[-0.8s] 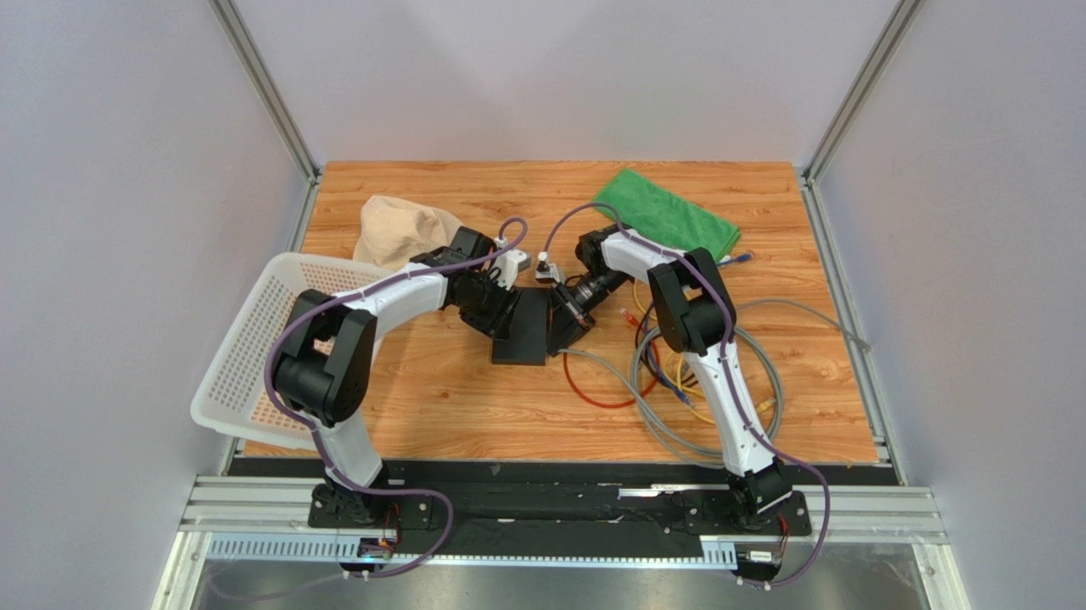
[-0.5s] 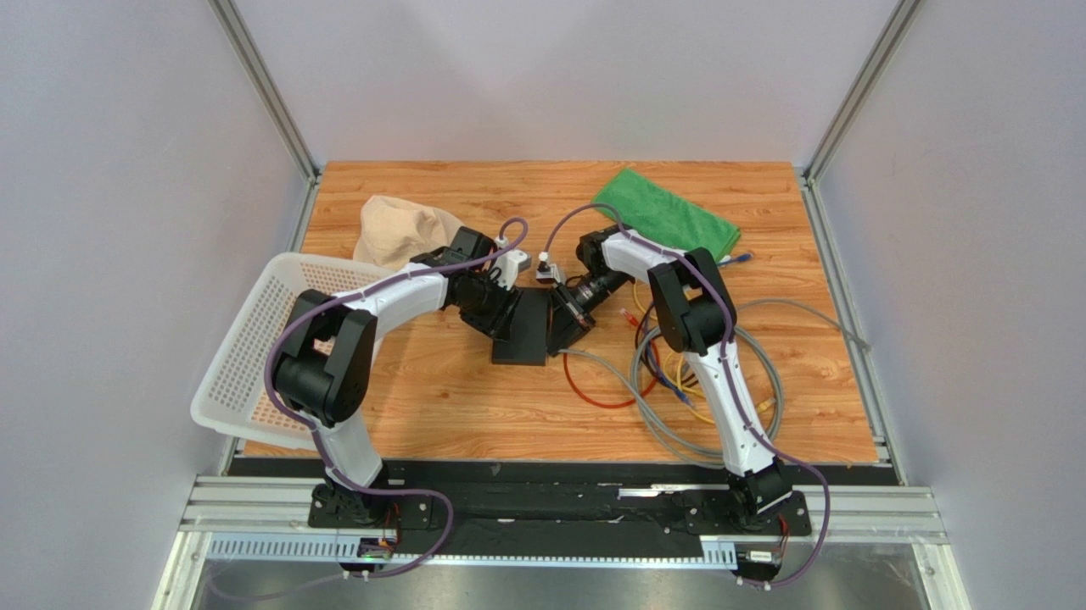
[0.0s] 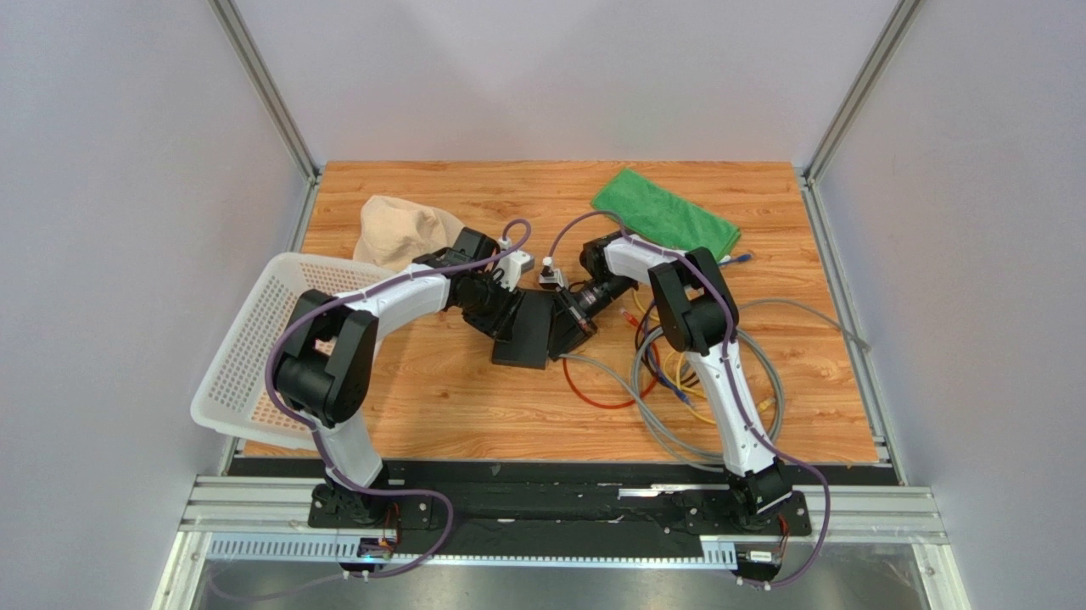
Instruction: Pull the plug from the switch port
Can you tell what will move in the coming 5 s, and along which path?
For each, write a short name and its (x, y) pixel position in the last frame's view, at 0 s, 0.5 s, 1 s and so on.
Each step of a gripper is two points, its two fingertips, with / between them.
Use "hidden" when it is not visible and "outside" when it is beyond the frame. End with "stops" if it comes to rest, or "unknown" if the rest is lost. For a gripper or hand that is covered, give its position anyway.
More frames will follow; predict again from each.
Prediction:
grey network cable: (711, 381) (714, 383) (716, 383) (714, 381) (711, 378) (713, 381) (716, 383) (721, 383) (751, 326) stops
yellow network cable: (694, 364) (694, 364) (694, 364) (694, 364) (694, 364) (694, 364) (694, 364) (694, 351) (704, 297) stops
blue network cable: (685, 329) (685, 329) (685, 329) (685, 329) (685, 329) (685, 329) (689, 330) (692, 330) (716, 283) stops
robot's left gripper: (496, 330)/(510, 339) (498, 331)/(512, 340) (501, 331)/(515, 340) (494, 315)/(507, 324) (510, 330)/(510, 330) (515, 329)/(515, 329) (517, 328)/(517, 328) (518, 330)/(518, 330) (517, 331)/(517, 331) (506, 297)/(523, 313) (497, 273)/(527, 297)
robot's right gripper: (552, 359)/(552, 359) (557, 358)/(557, 358) (568, 358)/(568, 358) (567, 357)/(567, 357) (557, 352)/(557, 352) (561, 357)/(562, 358) (558, 354)/(568, 359) (601, 350)/(601, 350) (728, 182)/(758, 181) (611, 227)/(650, 211) (595, 322)/(632, 295)

